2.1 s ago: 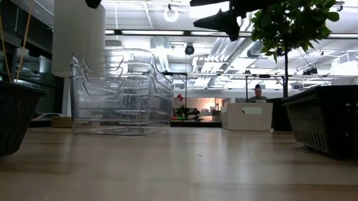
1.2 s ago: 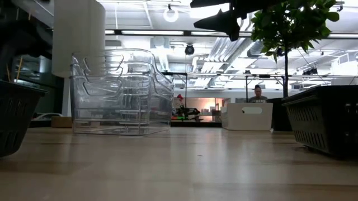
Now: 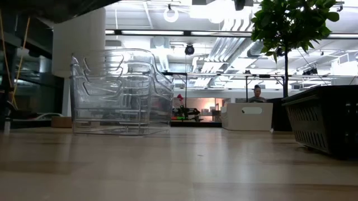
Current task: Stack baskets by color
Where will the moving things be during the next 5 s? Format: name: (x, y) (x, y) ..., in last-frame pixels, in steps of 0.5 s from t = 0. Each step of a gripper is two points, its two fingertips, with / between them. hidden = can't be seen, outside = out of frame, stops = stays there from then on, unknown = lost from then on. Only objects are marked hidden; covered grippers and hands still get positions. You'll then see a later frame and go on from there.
black slotted basket: (62, 7) (224, 20) (321, 13) (323, 57) (298, 72) (289, 82) (285, 98) (285, 99) stops
stack of black slotted baskets: (324, 121) (324, 121) (324, 121) (324, 121) (297, 112) (286, 120) stops
robot's left gripper: outside (213, 5)/(213, 5) outside (315, 23)/(315, 23) (274, 48)/(274, 48) (272, 49)/(271, 49) (276, 35)/(274, 31) (202, 19)/(196, 10) outside outside outside
robot's right gripper: outside outside outside outside outside outside outside outside outside outside (272, 20)/(271, 21)

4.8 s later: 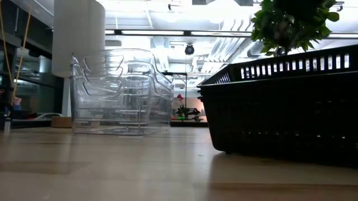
black slotted basket: (285, 99) (285, 105) (285, 111) (286, 113) (285, 115) (266, 116) (254, 116) (258, 117) stops
stack of black slotted baskets: (285, 121) (285, 121) (285, 121) (287, 120) (285, 120) (266, 120) (254, 119) (258, 120) stops
robot's right gripper: outside/(278, 1) (280, 70)/(280, 70) (296, 48)/(296, 48) (343, 104)/(343, 104) (293, 115)/(293, 115) (243, 113)/(243, 113) (272, 116)/(272, 116) (280, 115)/(280, 115) (258, 79)/(258, 79) (236, 3)/(236, 3) outside

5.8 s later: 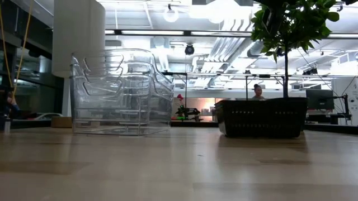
white plastic basket: hidden hidden hidden hidden (6, 59) (89, 4) (172, 19) (229, 42) (242, 68) (241, 77) (234, 82)
robot's left gripper: outside outside outside outside outside outside outside (227, 19)/(227, 19) (251, 35)/(251, 35) (244, 50)/(244, 50) (242, 62)/(242, 62)

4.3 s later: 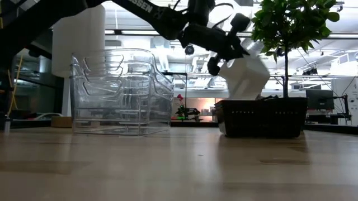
white plastic basket: (244, 117) (240, 116) (235, 116) (233, 116) (232, 116) (232, 116) (232, 116) (232, 116) (231, 116) (216, 116) (212, 116)
white plastic basket: (244, 75) (237, 80) (230, 86) (229, 90) (230, 95) (230, 97) (230, 97) (230, 97) (229, 97) (214, 97) (211, 97)
robot's left gripper: (248, 48)/(248, 48) (244, 56)/(244, 56) (239, 64)/(239, 64) (237, 63)/(237, 63) (233, 66)/(239, 61) (220, 33)/(227, 24) outside outside outside stops
robot's right gripper: outside outside outside outside outside outside outside (250, 46)/(250, 46) (247, 84)/(247, 84) (232, 81)/(232, 81) (226, 93)/(226, 93)

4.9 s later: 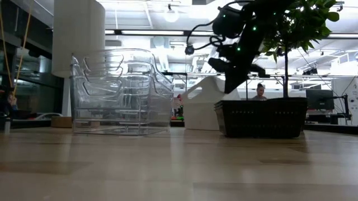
white plastic basket: (212, 116) (212, 116) (211, 116) (209, 116) (209, 116) (209, 116) (213, 116) (216, 116) (219, 116) stops
white plastic basket: (211, 97) (210, 97) (209, 97) (207, 97) (207, 97) (207, 97) (213, 94) (217, 95) (220, 101) (222, 108) (222, 108)
robot's right gripper: (226, 93)/(226, 93) (226, 63)/(226, 63) (214, 81)/(214, 81) (213, 47)/(214, 48) (216, 58)/(215, 59) (215, 87)/(209, 83) (213, 83)/(213, 82) (218, 85)/(218, 85) (223, 92)/(223, 92) (228, 92)/(223, 90) (219, 58)/(217, 64)

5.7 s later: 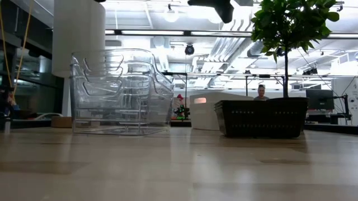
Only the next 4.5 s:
white plastic basket: hidden hidden hidden hidden hidden hidden hidden (230, 22) (209, 50) (219, 73)
robot's right gripper: outside/(188, 4) outside outside outside outside outside outside outside (222, 54)/(222, 54) (237, 77)/(237, 77)

